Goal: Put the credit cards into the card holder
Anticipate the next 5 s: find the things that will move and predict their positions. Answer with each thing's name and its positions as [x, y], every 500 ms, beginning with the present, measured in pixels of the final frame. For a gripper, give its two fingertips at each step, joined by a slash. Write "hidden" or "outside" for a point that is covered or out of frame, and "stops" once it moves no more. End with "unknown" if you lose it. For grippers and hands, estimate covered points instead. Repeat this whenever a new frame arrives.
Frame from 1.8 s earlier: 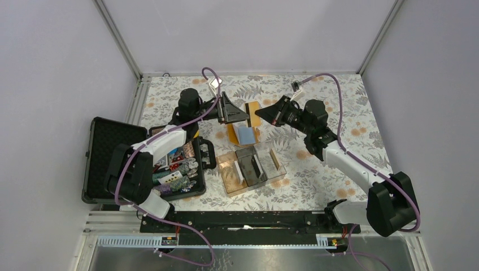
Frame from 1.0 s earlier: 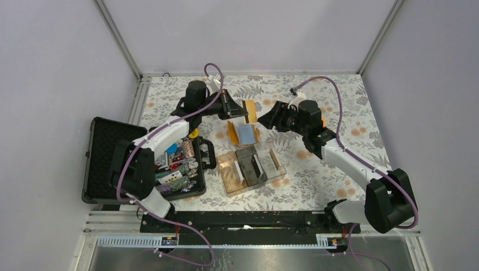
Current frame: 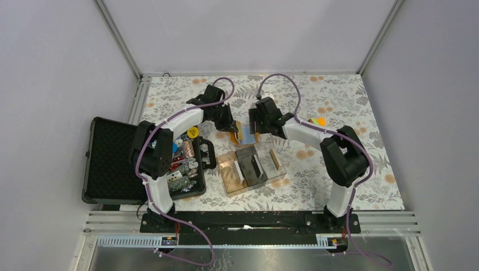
robot's right gripper: [251, 129]/[264, 127] [257, 131]/[264, 130] [261, 131]/[261, 131] stops

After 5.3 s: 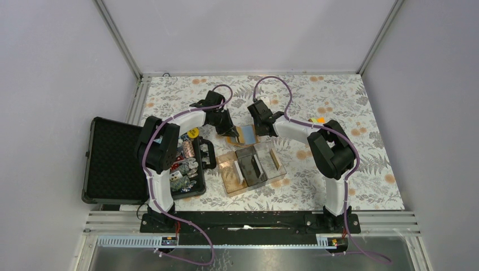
gold credit card with black stripe: [237, 135] [237, 135] [237, 136] [237, 136] [238, 136] [240, 136] [244, 136] [247, 135] [249, 135] stops
robot's left gripper: [238, 135]/[238, 135] [236, 137]/[239, 135] [231, 138]/[237, 136] [233, 138]/[239, 137] [235, 138]/[241, 137] [240, 137]/[245, 136] [243, 136]/[248, 135] [245, 135]/[251, 134] [231, 124]/[246, 122] [219, 134]/[234, 131] [223, 137]/[236, 134]

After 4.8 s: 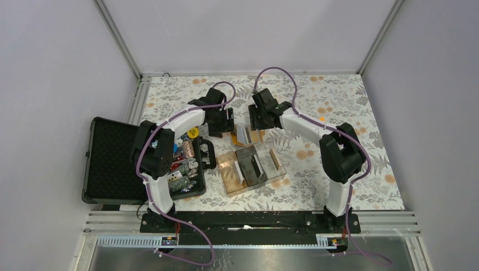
gold credit card with black stripe: [251, 135] [251, 134] [251, 134] [249, 134] [246, 134] [242, 133] [240, 133] [239, 133] [236, 133] hidden hidden
robot's left gripper: [222, 136]/[235, 134] [225, 139]/[237, 135] [227, 134]/[241, 130] [233, 137]/[236, 136] [234, 137]/[235, 137] [234, 137]/[234, 137] [234, 138]/[234, 137] [235, 137]/[236, 137] [232, 138]/[237, 136] [227, 128]/[235, 126] [230, 131]/[238, 128]
robot's right gripper: [253, 128]/[262, 127] [255, 134]/[260, 134] [255, 136]/[260, 136] [255, 137]/[257, 136] [252, 136]/[253, 136] [248, 130]/[250, 130] [246, 130]/[247, 130] [244, 131]/[246, 132] [240, 131]/[244, 131] stops

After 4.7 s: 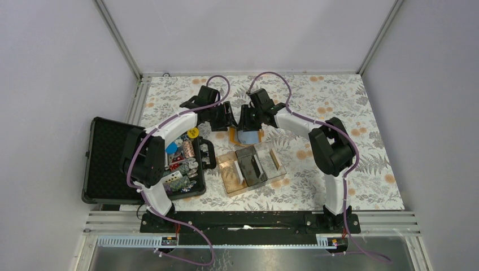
robot's left gripper: [228, 129]/[237, 126] [231, 132]/[237, 130] [233, 136]/[239, 134] [233, 136]/[239, 134] [225, 132]/[238, 130] [210, 120]/[227, 115] [181, 126]/[203, 122] stops
robot's right gripper: [238, 129]/[243, 130] [238, 130]/[246, 131] [238, 129]/[246, 129] [246, 129]/[253, 130] [259, 131]/[268, 131] [266, 125]/[280, 125] [274, 145]/[289, 143] [273, 159]/[287, 156] [274, 160]/[289, 156] [275, 158]/[289, 153] [276, 157]/[287, 153]

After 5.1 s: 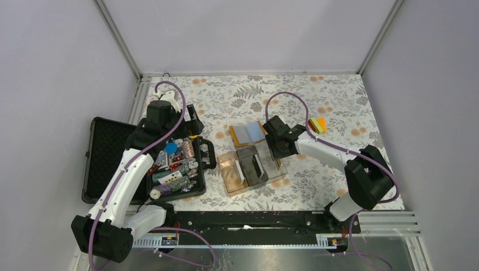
gold credit card with black stripe: [275, 159] [275, 159] [275, 159] [275, 159] [275, 159] [276, 159] [277, 159] [277, 158] [275, 154] [266, 140] [253, 125]
robot's left gripper: [181, 129]/[202, 125] [183, 130]/[204, 125] [184, 131]/[205, 127] [186, 132]/[206, 127] [186, 133]/[207, 128] [187, 133]/[207, 128] [188, 133]/[208, 128] [188, 133]/[208, 128] [188, 133]/[208, 128] [199, 131]/[217, 125] [214, 128]/[229, 121]
robot's right gripper: [276, 156]/[286, 153] [278, 154]/[281, 153] [277, 152]/[279, 152] [271, 151]/[281, 148] [275, 156]/[284, 152] [277, 156]/[286, 153] [278, 156]/[283, 154] [279, 154]/[281, 153] [276, 154]/[276, 154] [265, 134]/[265, 134] [254, 122]/[254, 122]

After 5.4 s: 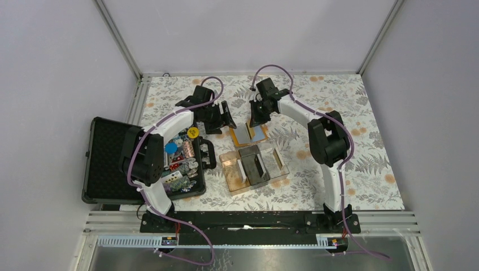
robot's left gripper: [222, 132]/[235, 126] [227, 138]/[238, 133] [229, 139]/[236, 136] [227, 141]/[236, 137] [227, 142]/[236, 138] [228, 143]/[234, 141] stops
robot's right gripper: [251, 126]/[251, 126] [248, 127]/[248, 127] [247, 128]/[247, 128] [248, 131]/[248, 131] [248, 132]/[248, 132] [247, 132]/[247, 132] [247, 132]/[247, 132] [245, 131]/[245, 131] [246, 132]/[249, 133] [243, 133]/[247, 133] [238, 133]/[244, 133]

